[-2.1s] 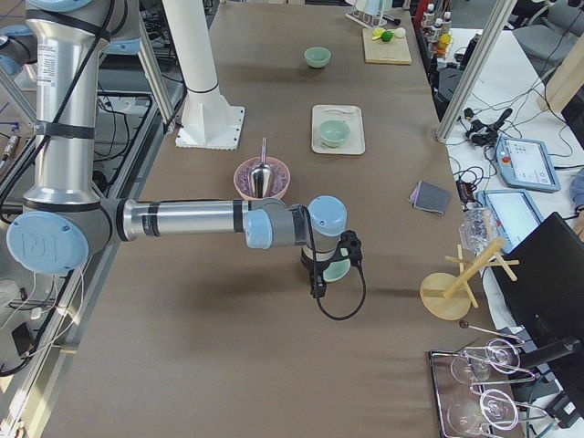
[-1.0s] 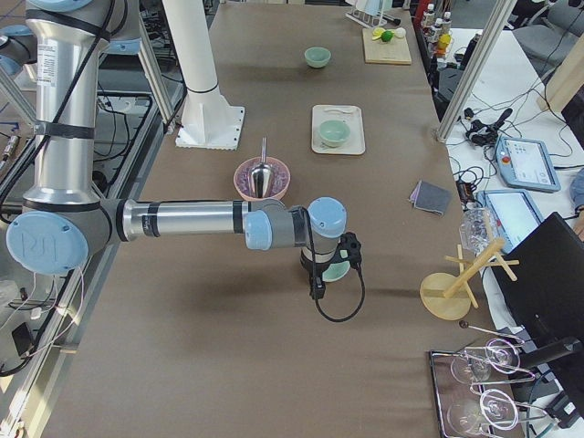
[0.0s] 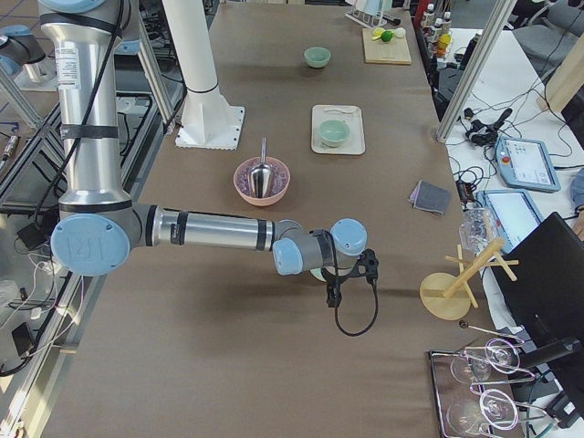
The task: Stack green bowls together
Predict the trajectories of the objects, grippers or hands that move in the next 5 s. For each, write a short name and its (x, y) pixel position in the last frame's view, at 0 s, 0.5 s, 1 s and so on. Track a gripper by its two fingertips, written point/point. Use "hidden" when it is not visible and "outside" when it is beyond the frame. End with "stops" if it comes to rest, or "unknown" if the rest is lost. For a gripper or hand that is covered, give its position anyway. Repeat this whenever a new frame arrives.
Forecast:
green bowl: (330, 266) (330, 266) (335, 252) (345, 229) (347, 171) (342, 137) (335, 121) (331, 120) (334, 124) (336, 128) (335, 129)
green bowl: (318, 58) (318, 58) (318, 58) (318, 58) (318, 58) (318, 58) (319, 60) (321, 66) (320, 74) (320, 83) (324, 94)
left gripper: (330, 307)/(338, 305) (334, 303)/(341, 302) (339, 284)/(346, 283) (345, 252)/(351, 252) (338, 187)/(344, 187) (329, 150)/(334, 150) (320, 131)/(325, 132) (317, 130)/(322, 131) (321, 134)/(327, 135) (325, 140)/(331, 141) (329, 159)/(334, 160)
right gripper: outside outside outside outside (315, 37)/(315, 34) (314, 47)/(314, 43) (316, 57)/(316, 53) (320, 62)/(320, 59) (318, 71)/(318, 68) (317, 80)/(317, 77) (321, 91)/(321, 88)

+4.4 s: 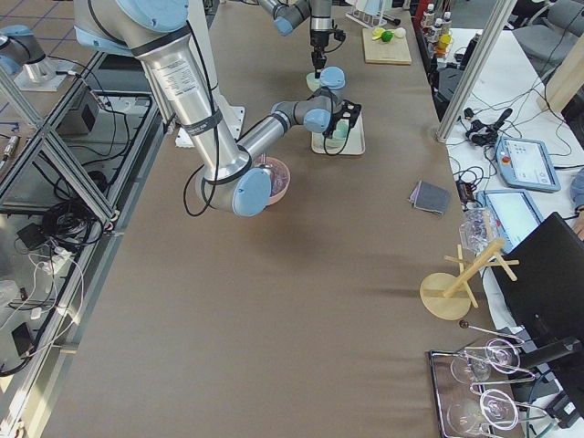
green bowl: (319, 81) (324, 92) (328, 104) (332, 114) (334, 118) (336, 122) stops
left gripper: (325, 137)/(330, 138) (328, 156)/(334, 157) (331, 176)/(337, 177) (333, 195)/(340, 196) (328, 216)/(335, 217) (323, 237)/(330, 237) (318, 268)/(326, 268) (315, 318)/(324, 316) (317, 318)/(326, 316) (317, 313)/(326, 311) (317, 308)/(326, 307)
right gripper: (317, 78)/(317, 76) (320, 89)/(320, 86) (324, 100)/(324, 97) (326, 107)/(326, 103) (321, 87)/(321, 83) (316, 67)/(316, 63) (310, 45)/(310, 41) (300, 18)/(300, 14) outside outside outside

